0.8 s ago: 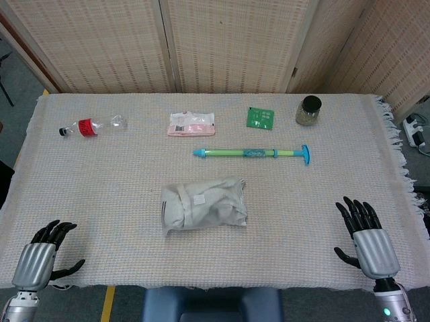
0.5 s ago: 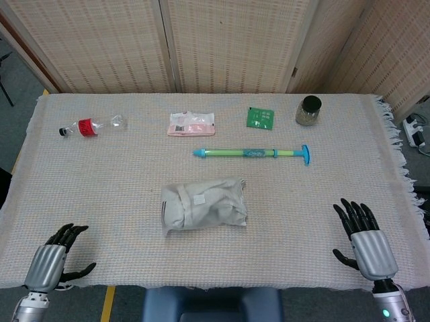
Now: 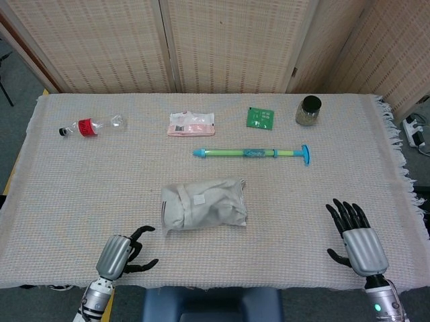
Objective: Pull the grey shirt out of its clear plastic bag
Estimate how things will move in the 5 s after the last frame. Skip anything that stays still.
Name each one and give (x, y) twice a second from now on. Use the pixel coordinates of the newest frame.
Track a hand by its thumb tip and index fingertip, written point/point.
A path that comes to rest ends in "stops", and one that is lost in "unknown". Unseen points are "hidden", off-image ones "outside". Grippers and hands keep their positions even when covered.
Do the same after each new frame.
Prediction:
left robot hand: (158, 260)/(155, 229) (171, 241)/(165, 222) (176, 232)/(169, 220) (173, 228)/(168, 223) (173, 227)/(169, 226) (174, 233)/(170, 231) (173, 232)/(168, 231) (172, 230)/(167, 230) (170, 228)/(165, 228) (168, 226)/(164, 226) (165, 224)/(160, 224)
right robot hand: (328, 250)/(327, 205) (329, 250)/(327, 205) (329, 251)/(326, 205) (329, 251)/(326, 205) (328, 252)/(325, 205) (306, 236)/(299, 197) (274, 211)/(269, 186) (247, 191)/(244, 178) (241, 187)/(239, 180) stops

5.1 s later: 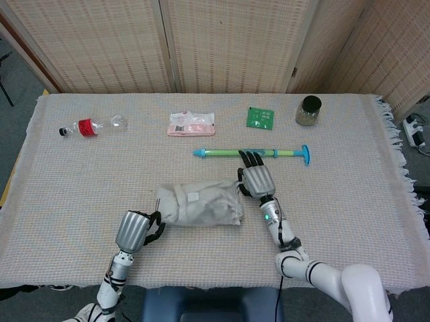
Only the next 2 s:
grey shirt: (200, 203) (211, 197) (247, 189) stops
clear plastic bag: (198, 203) (175, 197) (132, 193) (136, 194) (137, 195)
left robot hand: (164, 223)/(159, 223) (136, 212)/(131, 213) (91, 207)/(85, 209) (109, 224)/(98, 206) (82, 244)/(65, 209)
right robot hand: (240, 185)/(240, 180) (266, 176)/(266, 172) (304, 167)/(304, 162) (310, 189)/(311, 149) (340, 225)/(346, 178)

